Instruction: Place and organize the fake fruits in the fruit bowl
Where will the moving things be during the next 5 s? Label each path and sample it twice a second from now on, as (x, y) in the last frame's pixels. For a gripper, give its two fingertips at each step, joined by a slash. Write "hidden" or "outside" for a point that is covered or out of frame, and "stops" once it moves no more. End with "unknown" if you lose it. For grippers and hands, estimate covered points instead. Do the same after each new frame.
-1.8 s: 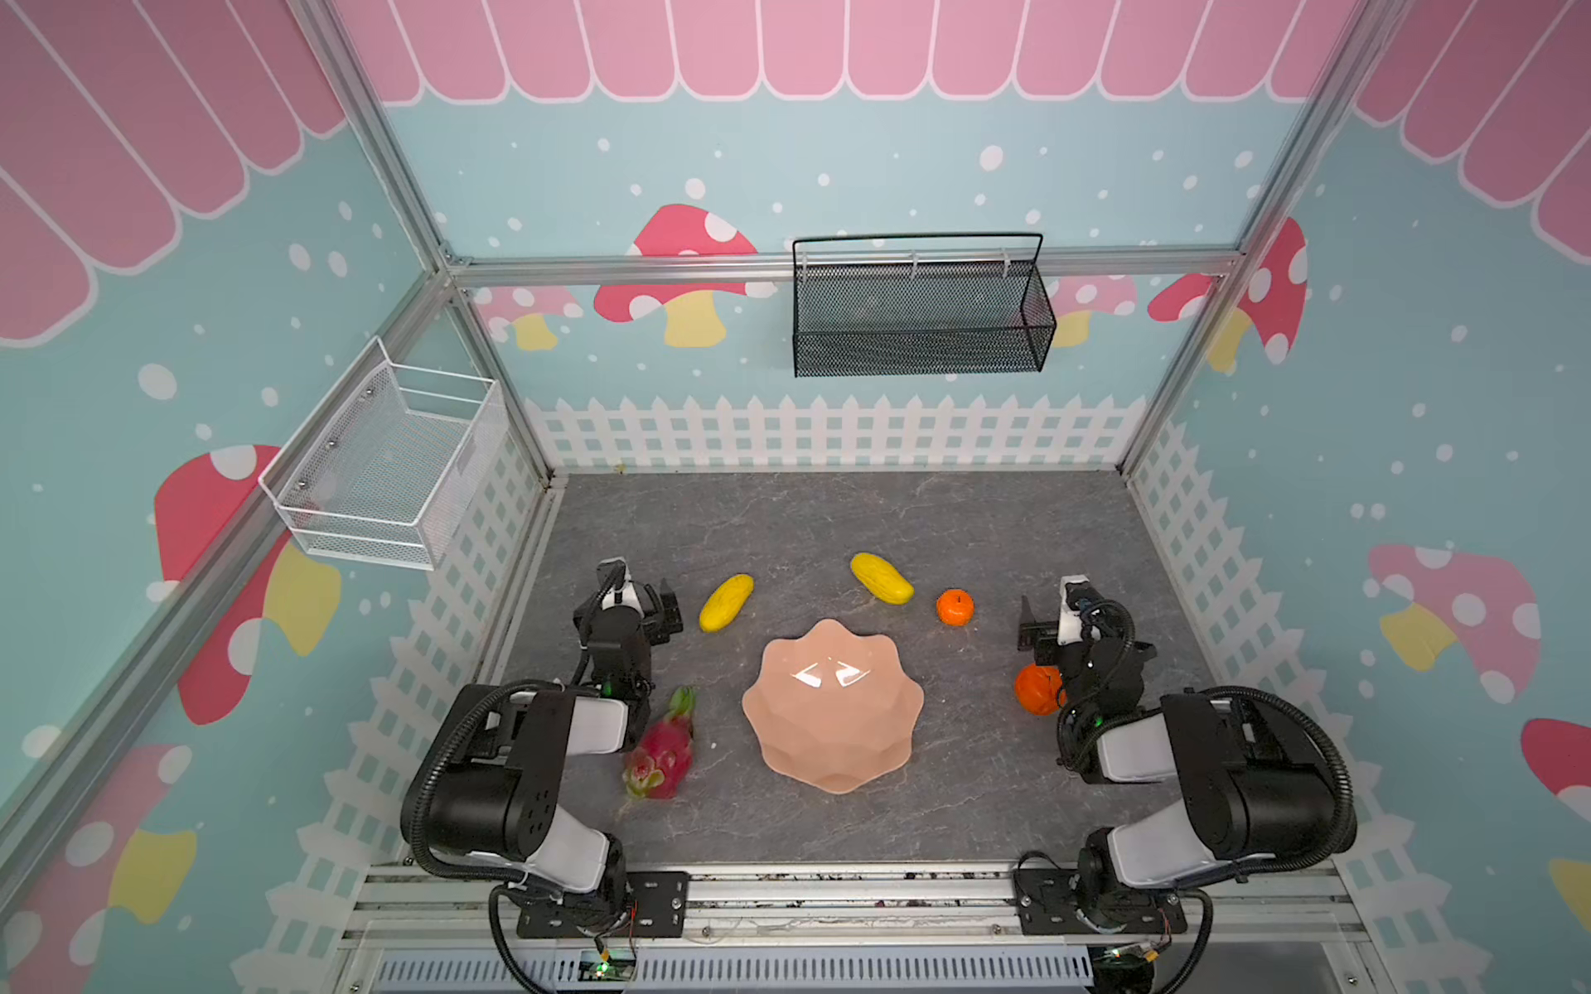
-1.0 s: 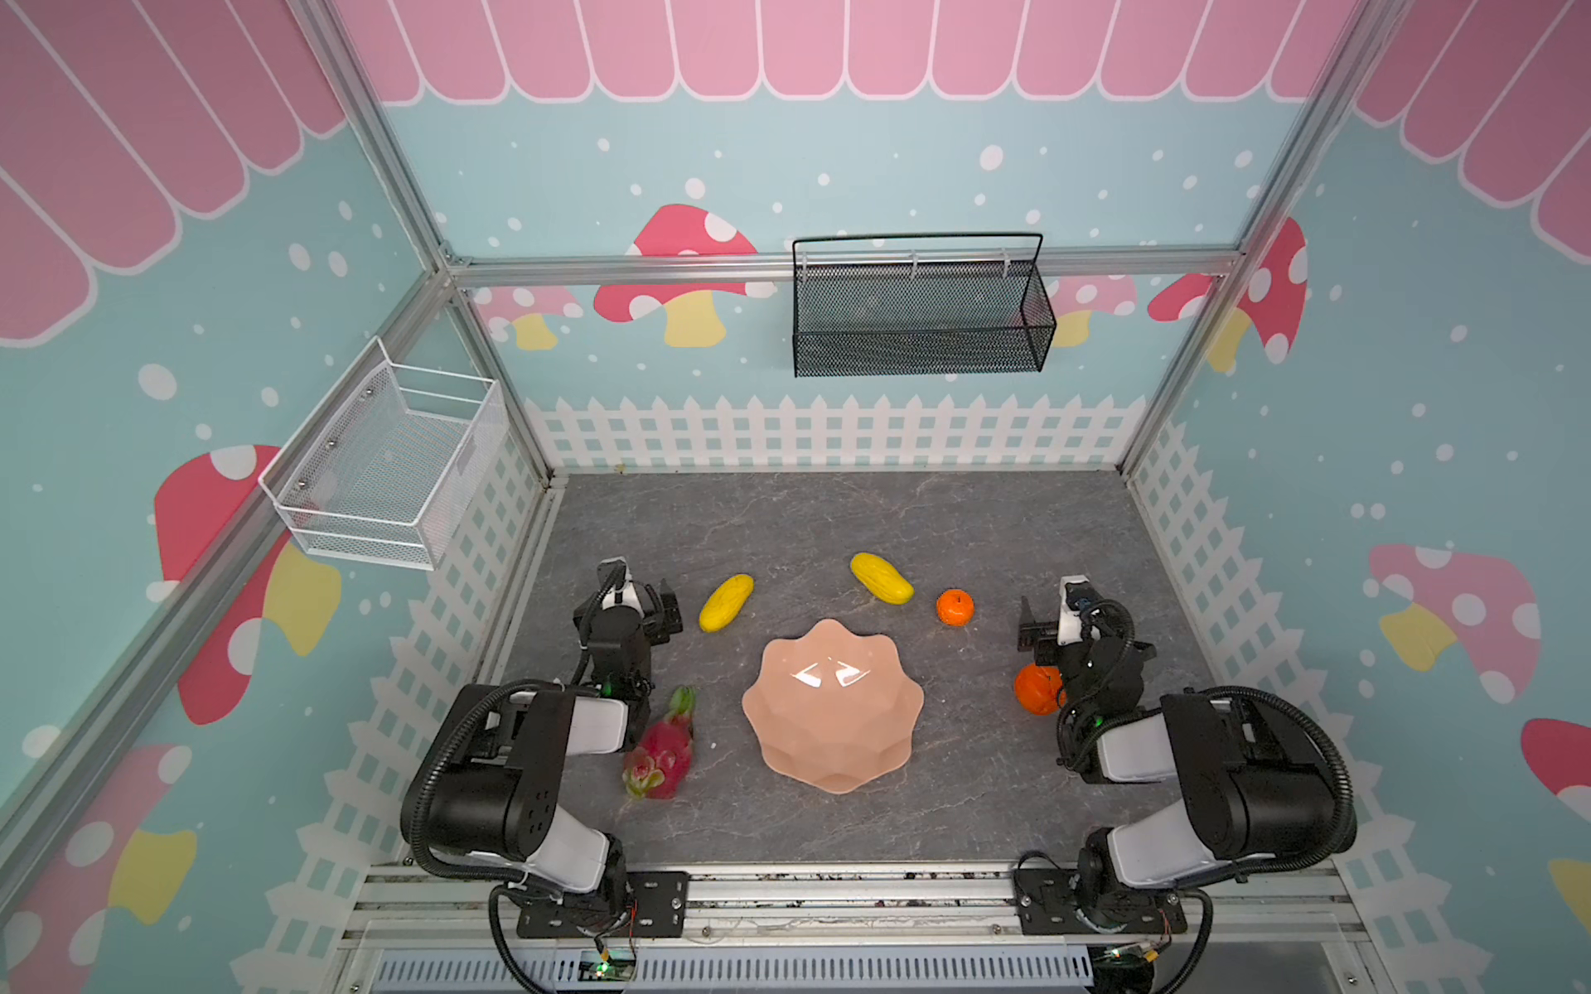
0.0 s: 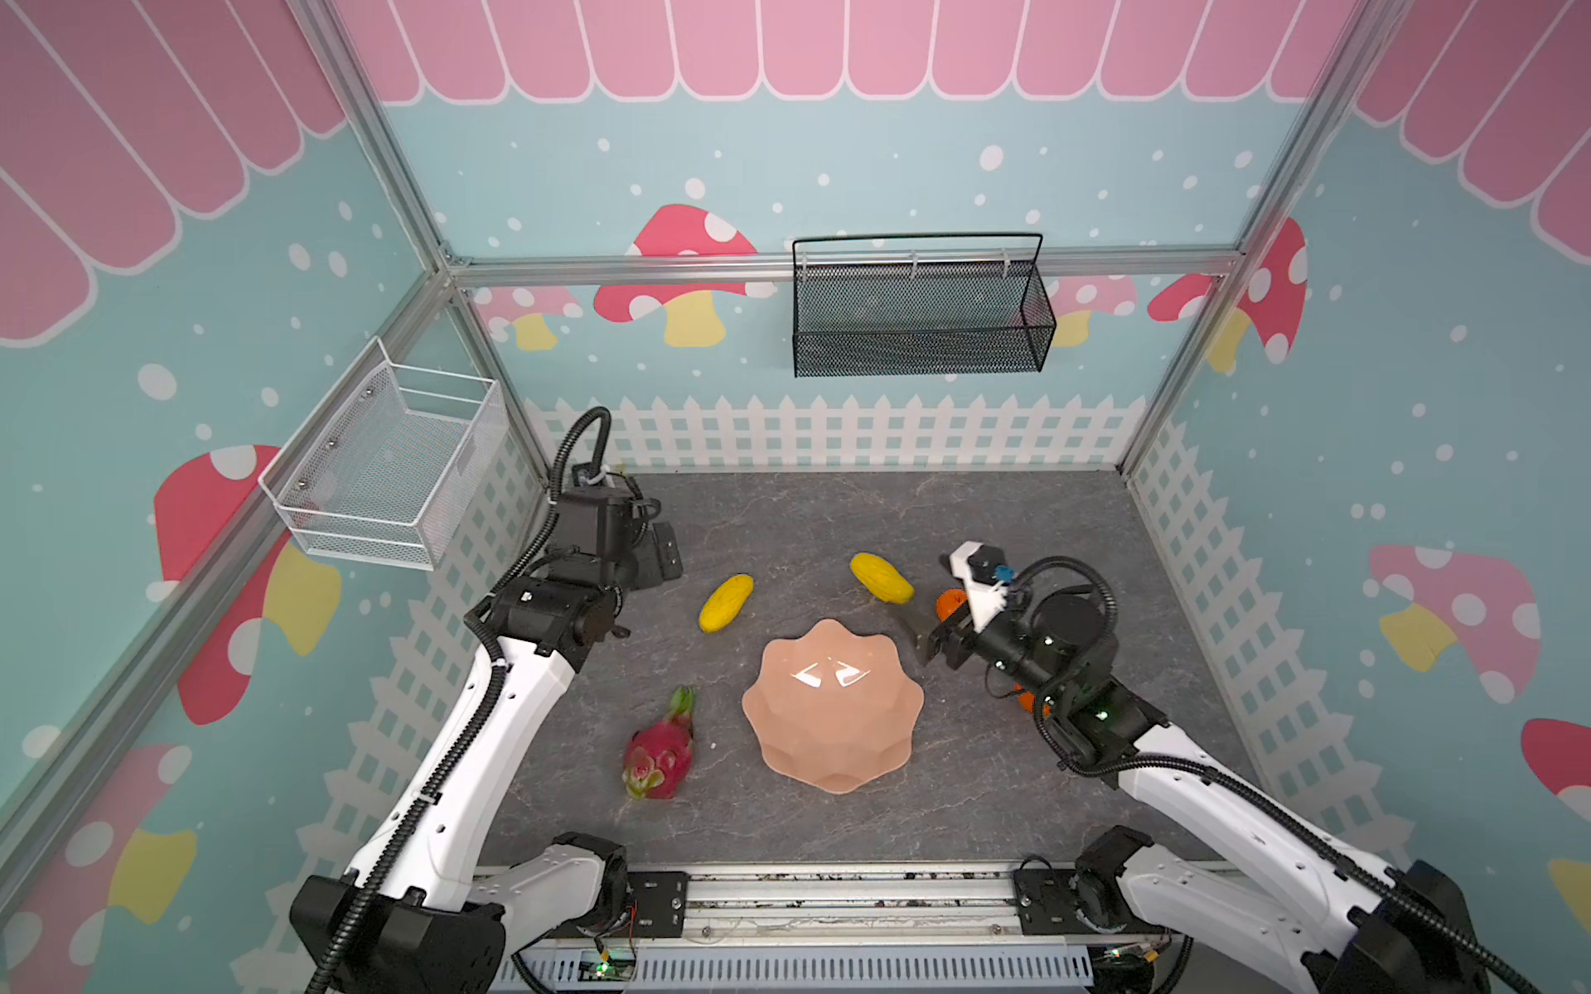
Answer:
pink dragon fruit: (661, 750) (661, 750) (664, 749) (666, 718) (757, 682) (833, 689) (839, 709) stops
robot's left gripper: (591, 553)/(665, 539) (611, 755)/(686, 744) (628, 758)/(698, 748) (642, 751)/(682, 744) (734, 670)/(778, 668) (814, 694)/(854, 702) (808, 714)/(853, 725) (804, 686)/(869, 702) (715, 574)/(775, 570) (703, 598)/(755, 596) (715, 600)/(750, 598)
robot's right gripper: (887, 605)/(936, 562) (776, 761)/(796, 693) (781, 768)/(802, 703) (791, 750)/(817, 689) (866, 694)/(902, 651) (888, 706)/(926, 667) (887, 709)/(926, 671) (884, 709)/(923, 672) (857, 681)/(893, 642) (837, 669)/(869, 630) (838, 671)/(871, 632)

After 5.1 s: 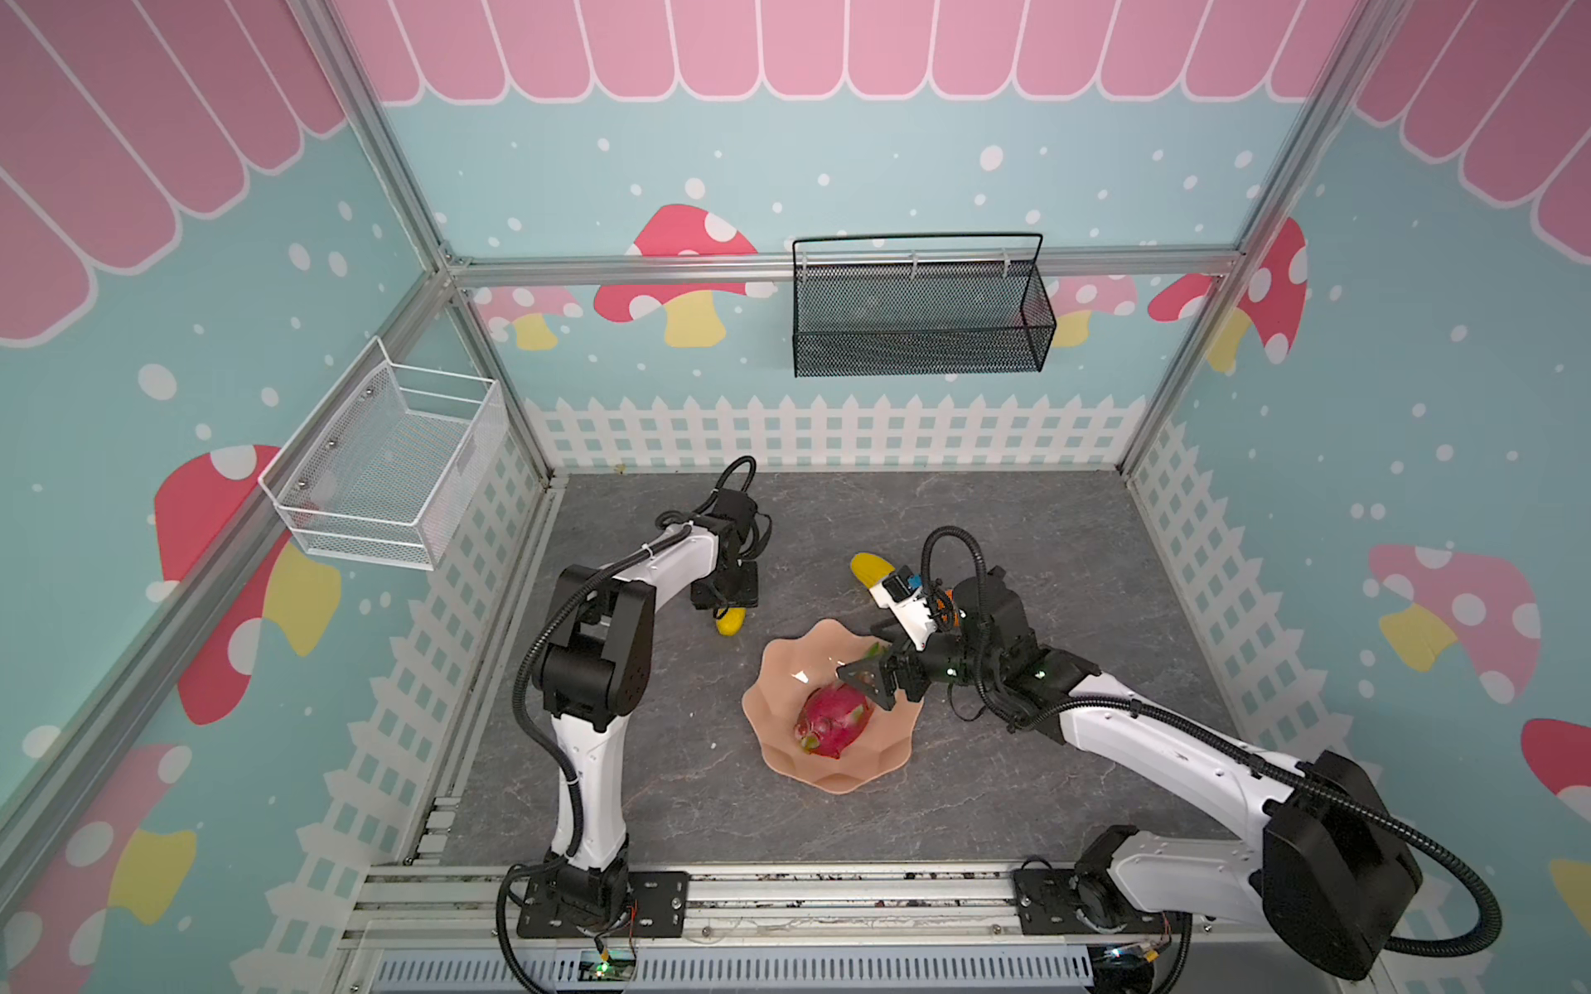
yellow mango: (736, 604) (736, 609) (777, 666) (793, 688) stops
yellow mango: (880, 579) (880, 579) (880, 579) (880, 579) (880, 579) (880, 579) (877, 585) (893, 608) (889, 674) (904, 699) (915, 708)
robot's left gripper: (717, 603)/(748, 601) (726, 603)/(752, 602) (780, 661)/(808, 668) (781, 675)/(814, 684) (771, 653)/(818, 666) (751, 627)/(812, 637) (747, 633)/(807, 642) (746, 635)/(805, 643) stops
robot's right gripper: (838, 671)/(871, 632) (838, 673)/(869, 633) (846, 683)/(877, 642) (853, 685)/(885, 645) (880, 632)/(924, 608) (864, 569)/(900, 548) (869, 585)/(888, 573) (888, 598)/(904, 587) (890, 683)/(905, 671) (901, 682)/(920, 676) (906, 705)/(927, 711)

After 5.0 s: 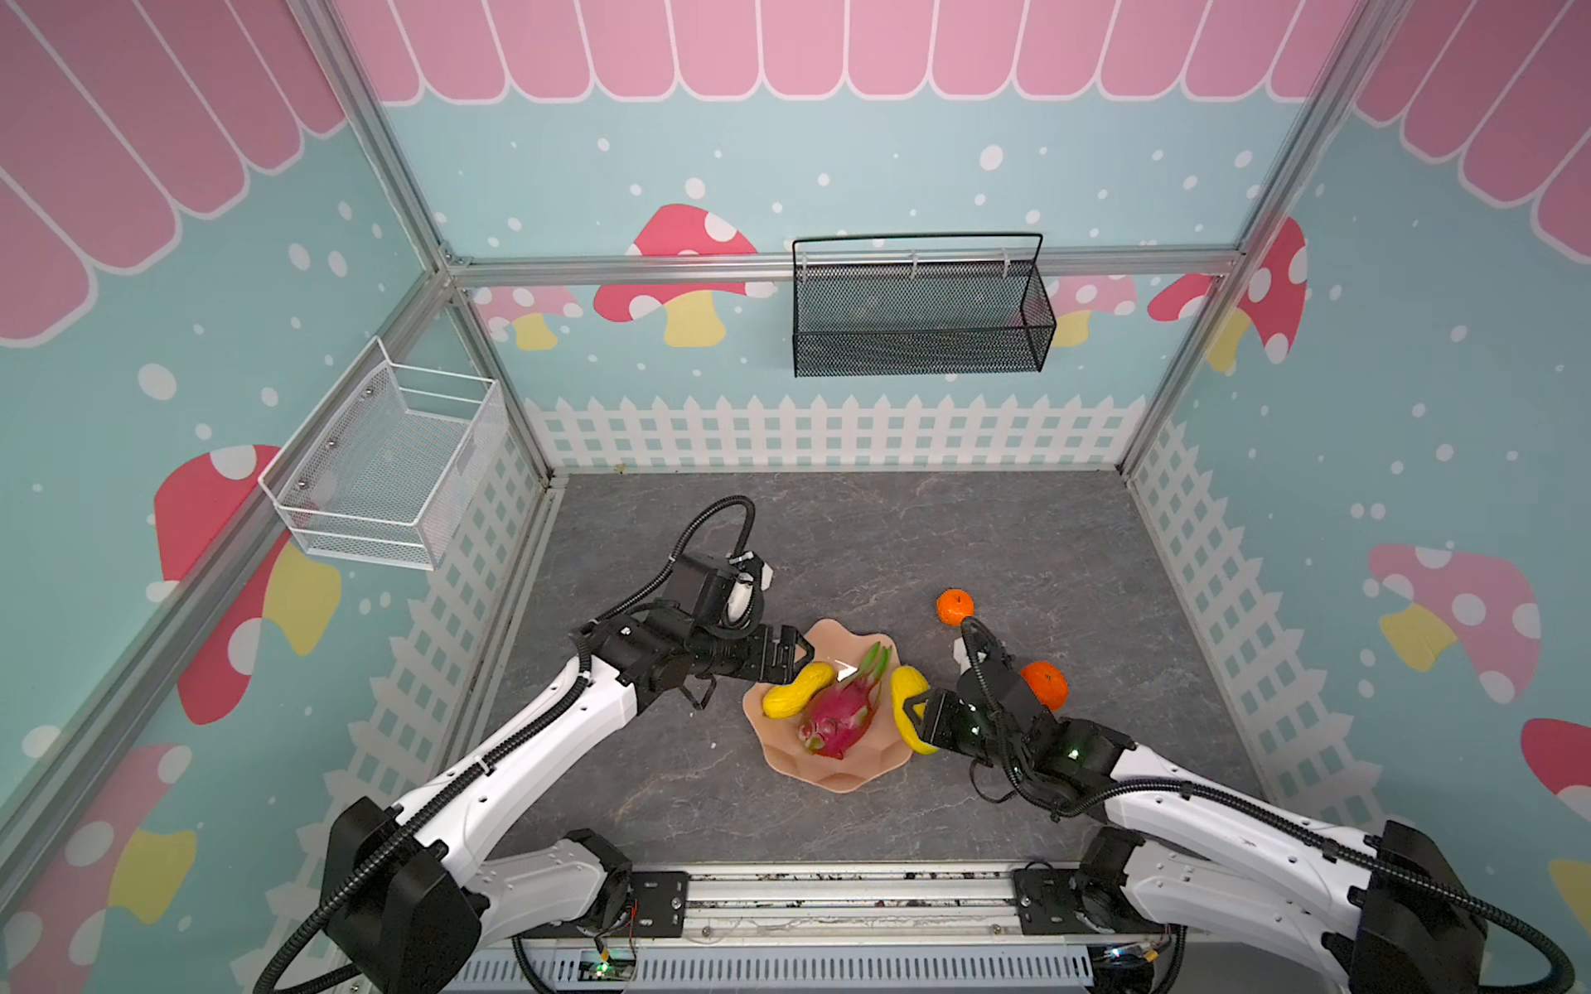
large orange: (1039, 686) (1039, 686) hidden (1039, 686) (1043, 686) (967, 626) (862, 607) (819, 633) (813, 643) (817, 650) (822, 654)
robot's left gripper: (754, 645)/(811, 654) (754, 646)/(811, 655) (769, 650)/(823, 661) (809, 659)/(860, 680) (805, 659)/(857, 680) (760, 641)/(817, 648) (705, 650)/(762, 638) (697, 659)/(753, 646) (701, 662)/(756, 649) (703, 663)/(758, 651) (717, 664)/(770, 656)
robot's right gripper: (906, 705)/(927, 712) (887, 693)/(921, 706) (931, 652)/(983, 671) (1017, 671)/(1084, 698) (1019, 681)/(1077, 702) (981, 644)/(1018, 648) (831, 611)/(860, 597) (807, 643)/(834, 626) (803, 649)/(832, 629) (801, 654)/(842, 625) (862, 593)/(921, 577)

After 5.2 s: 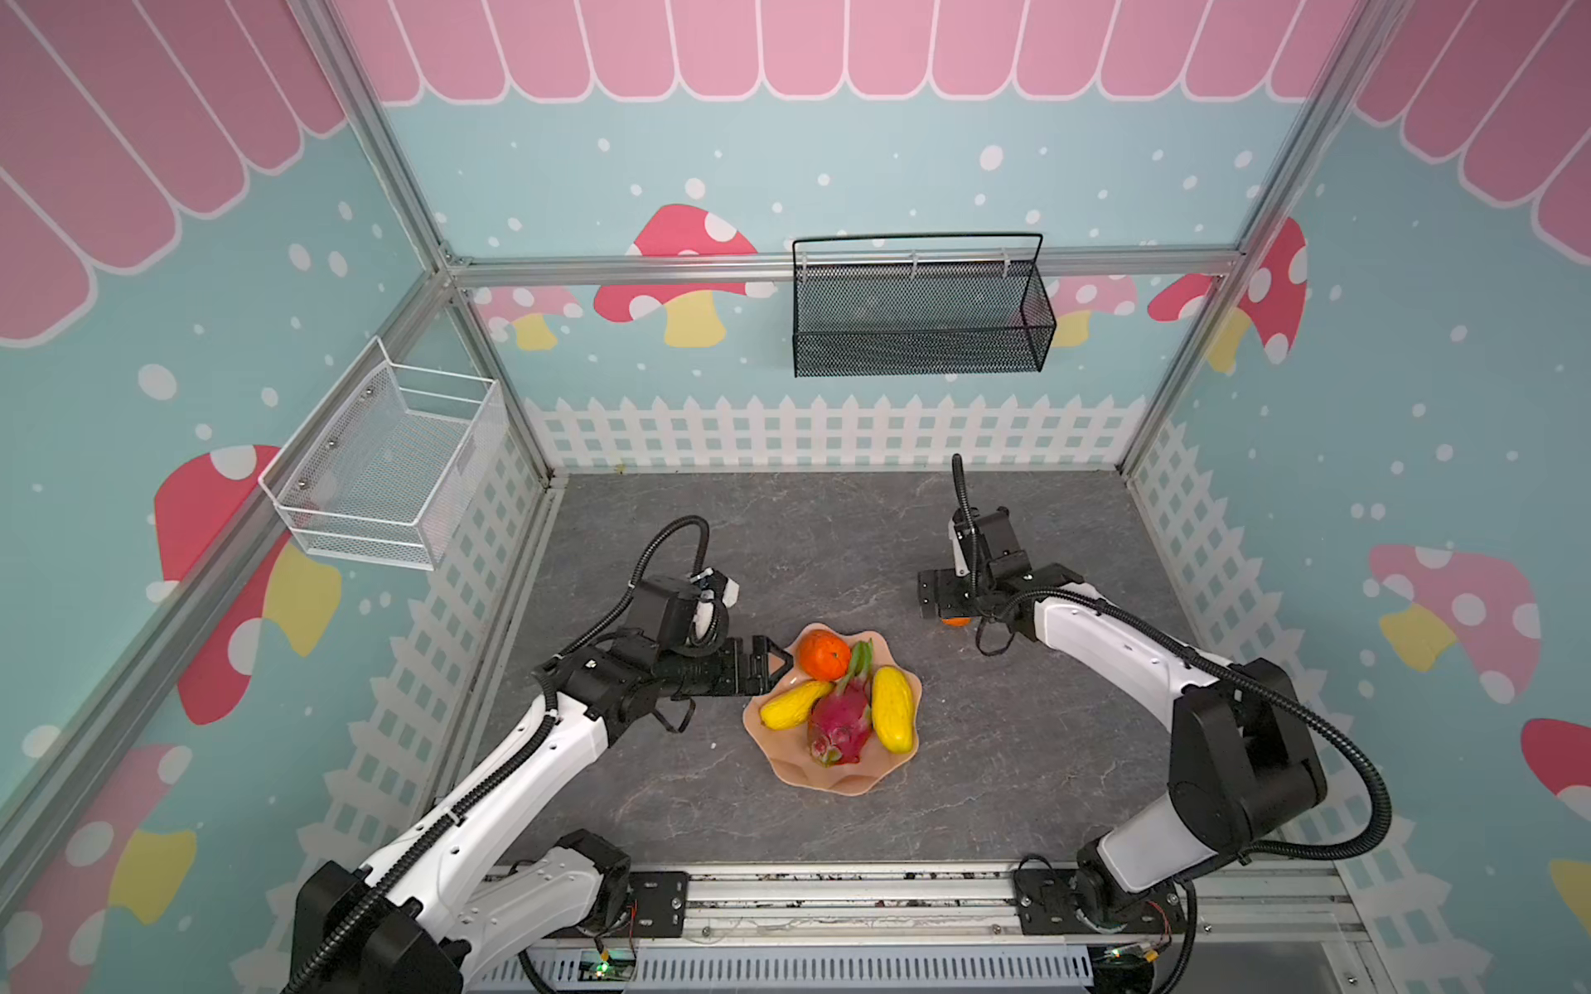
small orange: (955, 606) hidden hidden (863, 603) (791, 651) (785, 666) stops
robot's left gripper: (736, 665)/(789, 663) (740, 658)/(795, 658) (729, 653)/(786, 652) (703, 661)/(763, 655) (677, 684)/(739, 676) (674, 693)/(736, 684) (673, 694)/(735, 685) (671, 694)/(733, 685) (673, 683)/(735, 672) (610, 619)/(676, 601) (590, 603)/(652, 588)
robot's right gripper: (920, 592)/(980, 587) (938, 614)/(981, 611) (941, 603)/(972, 599) (850, 615)/(877, 598) (793, 673)/(815, 647) (786, 686)/(807, 660) (783, 698)/(807, 671) (781, 706)/(811, 670) (794, 671)/(840, 622) (1003, 563)/(1066, 570) (1036, 611)/(1103, 614)

